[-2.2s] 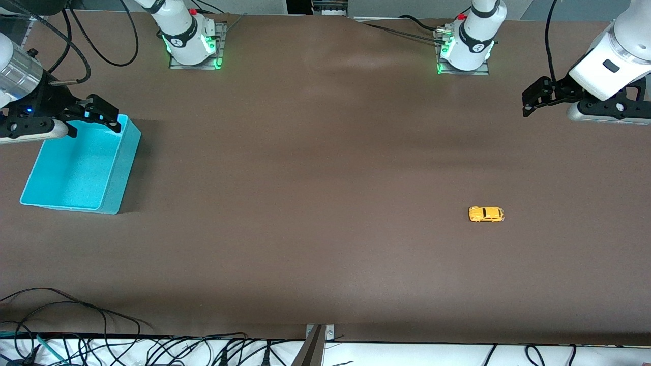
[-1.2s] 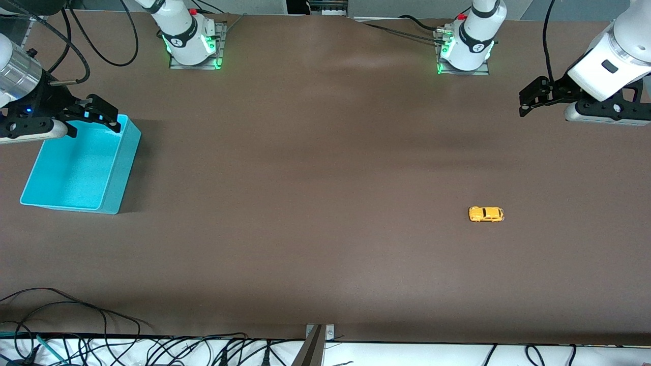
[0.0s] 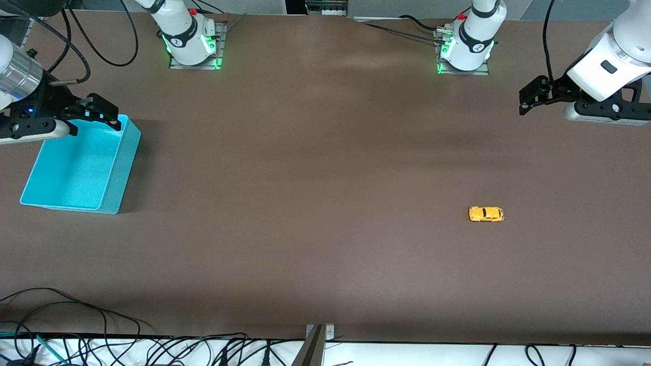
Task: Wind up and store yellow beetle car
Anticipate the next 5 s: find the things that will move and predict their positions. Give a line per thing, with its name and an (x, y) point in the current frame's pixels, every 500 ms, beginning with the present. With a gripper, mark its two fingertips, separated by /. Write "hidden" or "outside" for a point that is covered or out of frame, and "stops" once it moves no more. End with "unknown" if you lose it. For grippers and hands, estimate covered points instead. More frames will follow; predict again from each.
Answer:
robot's left gripper: (523, 111)/(564, 114) (523, 111)/(564, 114) (523, 111)/(565, 114) (524, 111)/(566, 115) (524, 112)/(565, 115) (527, 122)/(566, 127) (516, 129)/(551, 147) (507, 150)/(531, 178) (512, 174)/(524, 204) (496, 185)/(502, 213) (488, 193)/(492, 219)

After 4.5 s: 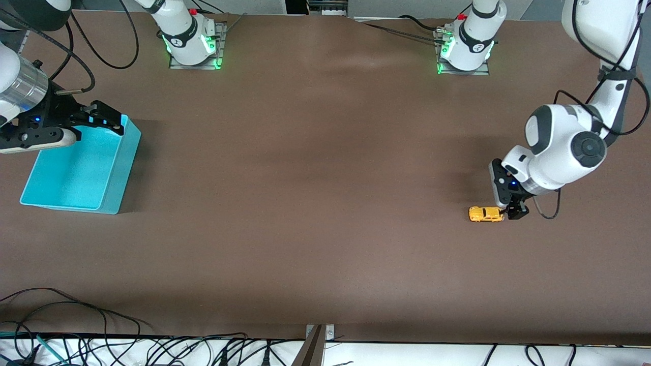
yellow toy beetle car: (486, 215) (486, 215) (486, 215) (486, 213) (487, 213) (491, 213) (496, 213) (500, 213) (506, 213) (511, 213) (518, 213)
robot's left gripper: (497, 185)/(503, 213) (488, 193)/(492, 219) (485, 200)/(490, 225) (484, 207)/(487, 220) (485, 207)/(487, 220) (487, 208)/(488, 220) (493, 208)/(494, 220) (499, 208)/(501, 220) (504, 208)/(506, 220) (508, 208)/(511, 220) (517, 207)/(520, 219)

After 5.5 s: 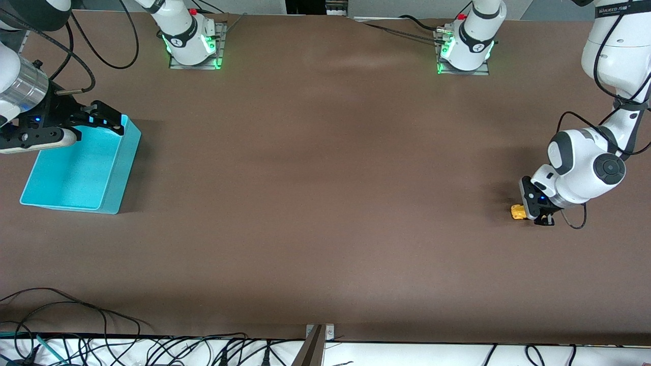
yellow toy beetle car: (528, 212) (537, 211) (547, 211) (555, 210) (556, 209) (547, 208) (480, 207) (336, 207) (188, 211) (138, 213) (138, 213)
robot's left gripper: (526, 206)/(529, 219) (535, 206)/(537, 218) (547, 206)/(549, 218) (555, 206)/(557, 218) (556, 206)/(558, 218) (555, 194)/(556, 218) (572, 190)/(573, 217) (582, 184)/(586, 214) (579, 183)/(583, 213) (579, 182)/(583, 213) (571, 176)/(580, 206)

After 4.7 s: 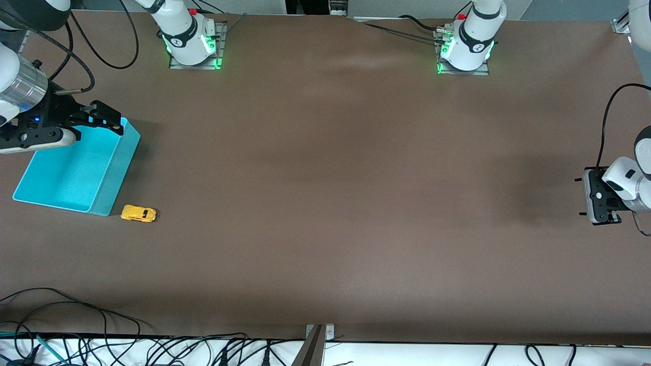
robot's left gripper: (579, 182)/(583, 212) (567, 172)/(578, 202) (538, 154)/(564, 181) (518, 129)/(557, 142) (536, 121)/(577, 128) (536, 121)/(576, 128) (538, 121)/(578, 128) (540, 121)/(580, 128) stops
robot's right gripper: (81, 137)/(120, 131) (81, 137)/(119, 131) (92, 147)/(129, 140) (94, 177)/(126, 165) (107, 202)/(134, 185) (114, 213)/(134, 190) (118, 223)/(129, 197) (135, 229)/(144, 203) (137, 229)/(144, 205) (140, 222)/(144, 208) (132, 216)/(136, 202)

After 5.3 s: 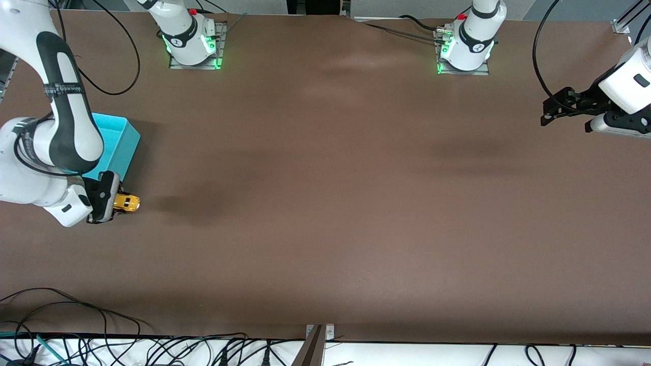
yellow toy beetle car: (121, 202) (89, 182) (65, 156) (70, 142) (80, 137) (88, 141) (93, 142) stops
robot's right gripper: (122, 209)/(126, 194) (87, 189)/(90, 173) (64, 162)/(64, 146) (72, 149)/(73, 135) (79, 144)/(80, 131) (88, 147)/(89, 134) (94, 148)/(95, 135) (88, 150)/(90, 126) (72, 153)/(79, 127) (71, 168)/(90, 143) (88, 156)/(119, 139)

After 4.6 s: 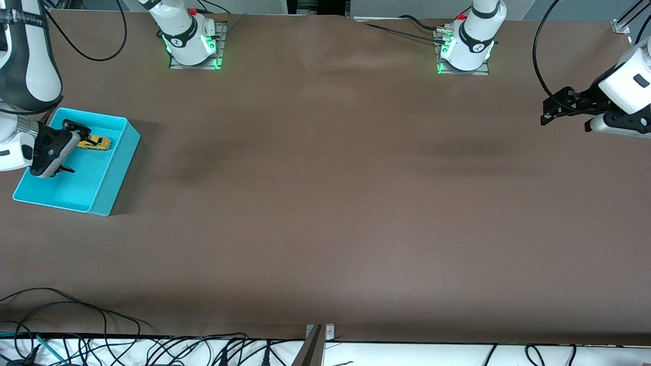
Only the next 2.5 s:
robot's right gripper: (73, 169)/(93, 143) (91, 153)/(124, 138) (93, 134)/(131, 130) (93, 158)/(131, 154) (90, 159)/(129, 155) (95, 156)/(133, 152)

